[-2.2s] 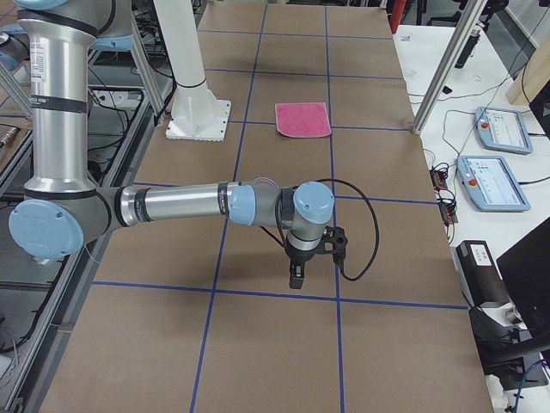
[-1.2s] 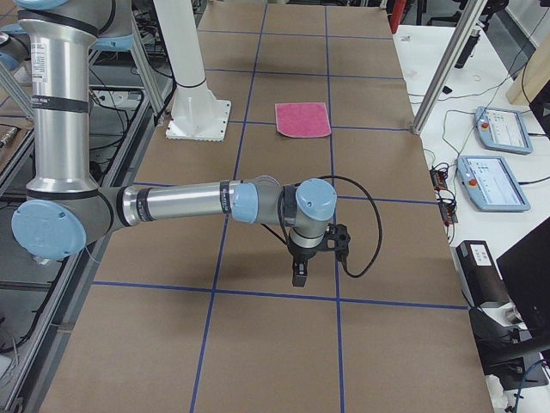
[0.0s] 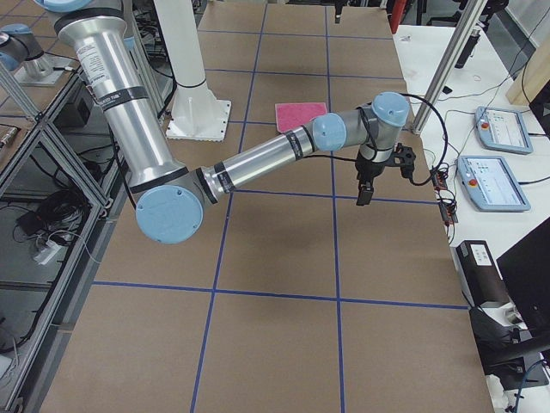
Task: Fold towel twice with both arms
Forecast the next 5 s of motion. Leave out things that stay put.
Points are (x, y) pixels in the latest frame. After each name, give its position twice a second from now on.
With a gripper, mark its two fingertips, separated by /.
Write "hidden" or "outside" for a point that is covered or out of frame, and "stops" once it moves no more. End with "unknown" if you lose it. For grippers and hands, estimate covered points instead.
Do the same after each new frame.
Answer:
robot's left gripper: (335, 13)/(335, 17) (322, 48)/(323, 53) (307, 76)/(310, 82) (292, 92)/(294, 99) (285, 97)/(287, 104) (283, 98)/(285, 104) (280, 100)/(282, 106) (278, 101)/(280, 107) stops
robot's right gripper: (359, 181)/(359, 205) (347, 162)/(348, 186) (334, 145)/(333, 168) (327, 135)/(324, 157) (324, 133)/(321, 154) stops

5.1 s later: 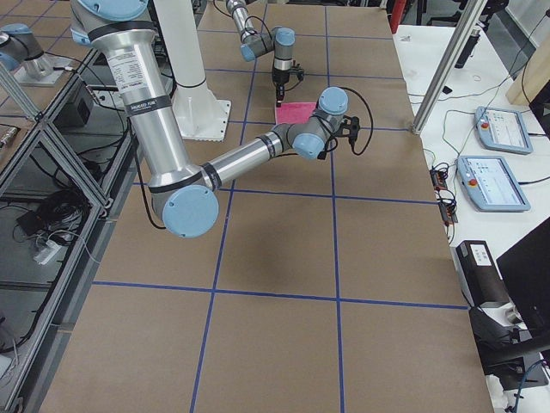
robot's left gripper: (277, 105)/(277, 106) (277, 105)/(277, 105) (277, 105)/(277, 105) (277, 105)/(277, 105) (277, 105)/(277, 105) (277, 105)/(277, 105) (277, 105)/(277, 105) (277, 104)/(277, 105) (276, 105)/(276, 105) (282, 101)/(282, 101) (291, 97)/(291, 97)
robot's right gripper: (324, 132)/(321, 154) (319, 132)/(316, 154) (306, 122)/(301, 141) (294, 118)/(289, 135) (290, 120)/(286, 135) (285, 123)/(282, 136) (282, 127)/(280, 135) (281, 131)/(281, 131) (278, 125)/(278, 125) (277, 124)/(277, 124) (285, 123)/(285, 123)

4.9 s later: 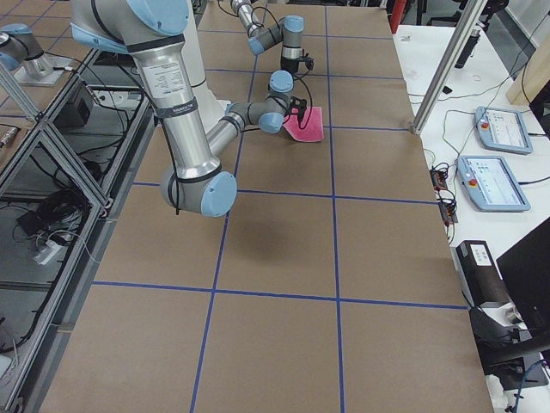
robot's left gripper: (290, 96)/(290, 97) (295, 100)/(295, 100) (300, 98)/(300, 98) (302, 99)/(302, 99) (304, 101)/(304, 101) (306, 102)/(306, 102) stops
robot's right gripper: (282, 123)/(282, 123) (295, 124)/(295, 124) (304, 126)/(304, 127) (308, 126)/(308, 126) (309, 129)/(309, 129) (310, 129)/(310, 129) (310, 131)/(310, 131) (311, 134)/(311, 134) (311, 132)/(311, 133) (311, 131)/(311, 131) (314, 126)/(311, 135)

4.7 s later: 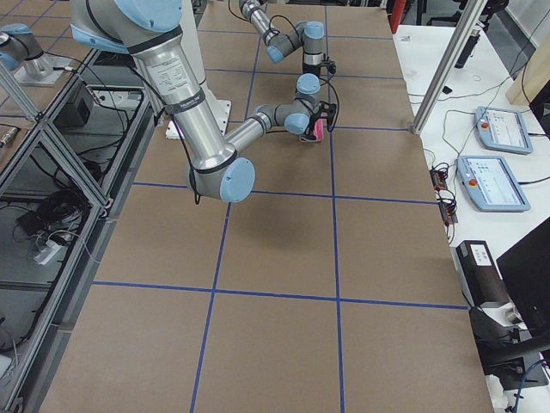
robot's left gripper: (309, 102)/(309, 102) (309, 97)/(312, 103) (310, 94)/(315, 101) (320, 86)/(326, 92) (325, 80)/(330, 85) stops
robot's right gripper: (311, 130)/(311, 131) (317, 122)/(312, 136) (319, 119)/(314, 137) (316, 119)/(310, 136) (312, 125)/(301, 140) (307, 129)/(296, 143) (306, 133)/(299, 142) (306, 137)/(306, 137) (311, 141)/(311, 141) (310, 144)/(310, 144) (289, 126)/(289, 126)

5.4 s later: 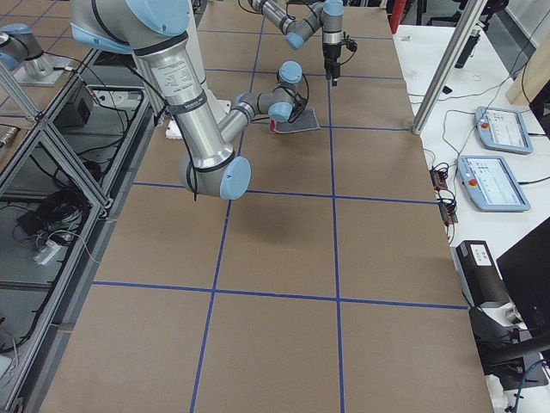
robot's left gripper: (328, 78)/(333, 84) (329, 76)/(335, 82) (329, 76)/(335, 82) (329, 76)/(334, 82) (317, 76)/(324, 81) (290, 87)/(298, 92) (275, 95)/(280, 101) (271, 97)/(276, 104) (269, 99)/(273, 106) stops
robot's right gripper: (275, 108)/(275, 108) (273, 100)/(273, 100) (277, 96)/(273, 101) (288, 80)/(276, 95) (313, 94)/(299, 110) (334, 117)/(323, 135) (343, 133)/(340, 154) (345, 143)/(345, 164) (346, 146)/(345, 167) stops

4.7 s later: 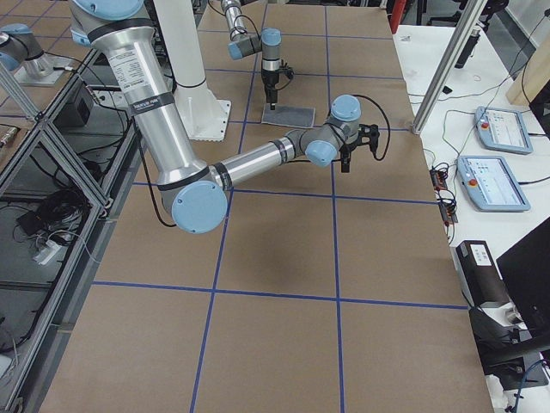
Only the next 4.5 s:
robot's left gripper: (268, 101)/(272, 108) (268, 102)/(272, 109) (268, 103)/(271, 109) (268, 104)/(271, 109) (268, 104)/(270, 109) (267, 105)/(269, 109) (268, 107)/(268, 108) (267, 107)/(267, 107) (268, 108)/(268, 108) (282, 103)/(282, 104)

